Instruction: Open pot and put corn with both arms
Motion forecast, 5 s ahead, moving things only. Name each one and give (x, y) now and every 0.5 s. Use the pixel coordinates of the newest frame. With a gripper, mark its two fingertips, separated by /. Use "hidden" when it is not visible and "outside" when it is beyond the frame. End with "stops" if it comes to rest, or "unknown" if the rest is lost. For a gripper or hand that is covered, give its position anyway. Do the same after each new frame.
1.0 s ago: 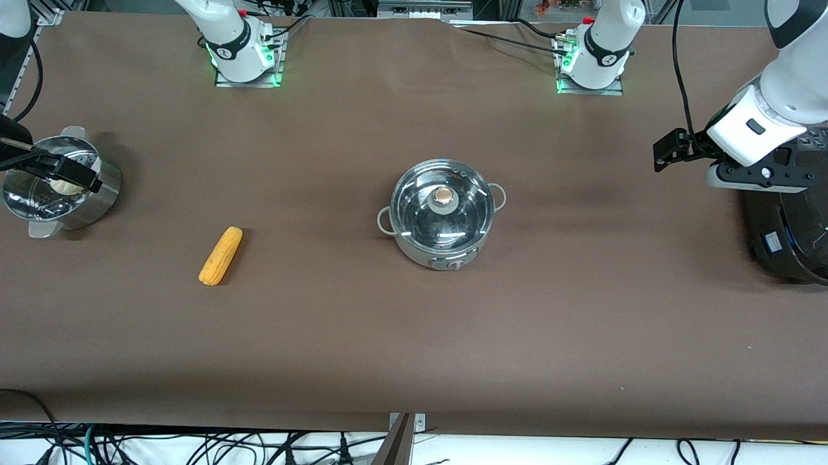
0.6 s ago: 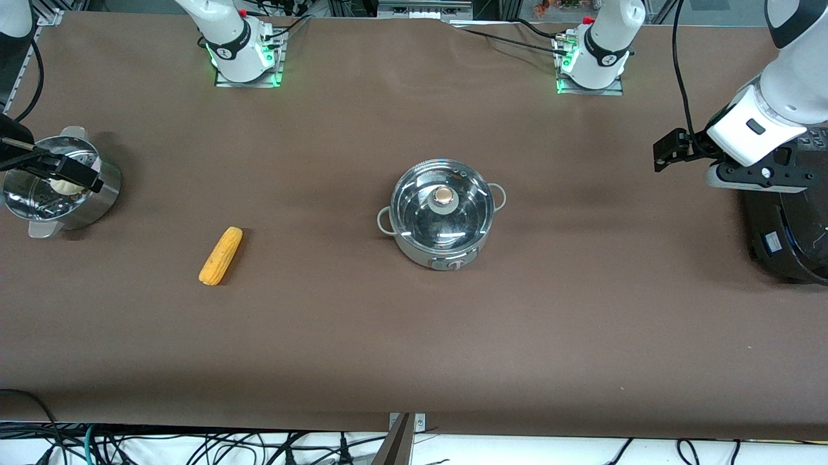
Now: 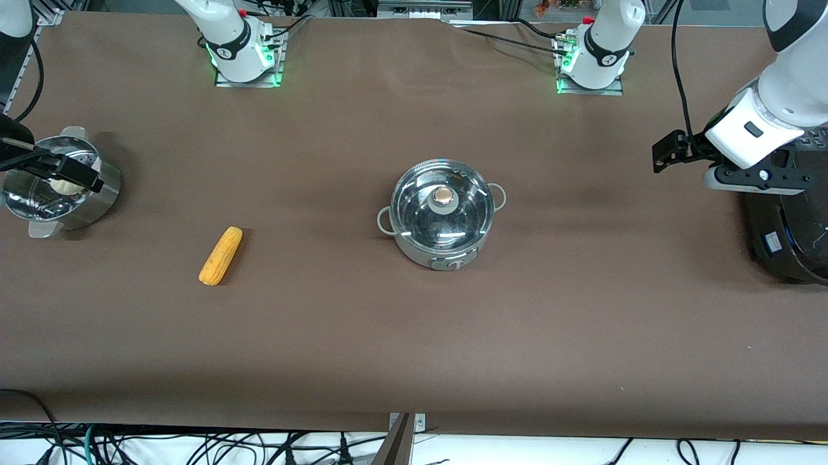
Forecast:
yellow corn cob: (221, 256) (221, 256) (221, 256) (221, 256) (221, 256) (221, 256) (221, 253) (225, 253) (227, 241) (300, 213) (411, 205)
glass pot lid with knob: (442, 204) (442, 204) (442, 204) (442, 204) (442, 204) (442, 204) (442, 204) (491, 195) (609, 205) (633, 236) (612, 243)
robot's left gripper: (657, 168)/(709, 171) (658, 170)/(709, 173) (618, 174)/(666, 182) (485, 168)/(530, 172) (434, 202)/(473, 206) (428, 198)/(466, 203) (433, 197)/(454, 201) (473, 183)/(495, 185) (617, 192)/(641, 197) (624, 234)/(643, 240) (616, 230)/(644, 238)
robot's right gripper: (50, 175)/(97, 187) (50, 175)/(98, 187) (50, 175)/(98, 187) (100, 205)/(143, 215) (165, 263)/(199, 271) (193, 273)/(224, 280) (206, 265)/(237, 272) (215, 259)/(237, 263) (216, 252)/(233, 254) (295, 219)/(310, 220) (407, 216)/(421, 217)

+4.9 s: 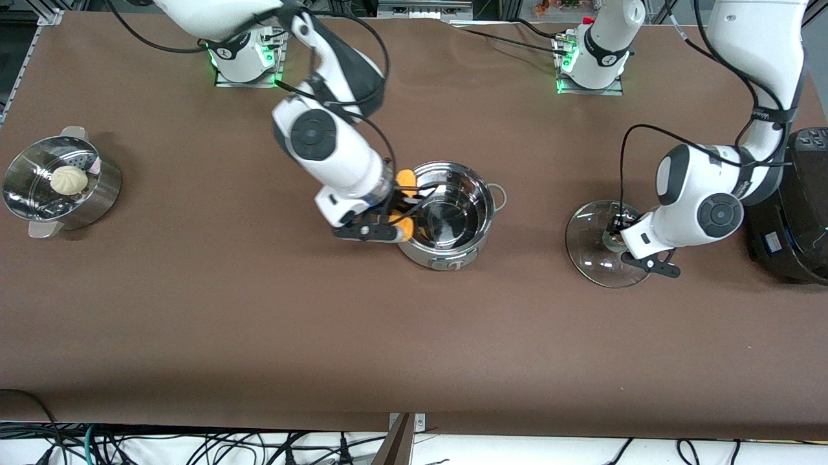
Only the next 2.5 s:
yellow corn cob: (405, 204) (435, 207) stops
robot's left gripper: (614, 232)/(637, 239) (649, 192)/(698, 203) (694, 173)/(744, 174) (683, 172)/(736, 174) stops
robot's right gripper: (396, 217)/(410, 217) (428, 218)/(441, 218) (407, 217)/(440, 217) (242, 229)/(287, 240) (76, 209)/(120, 232) (12, 169)/(61, 180)

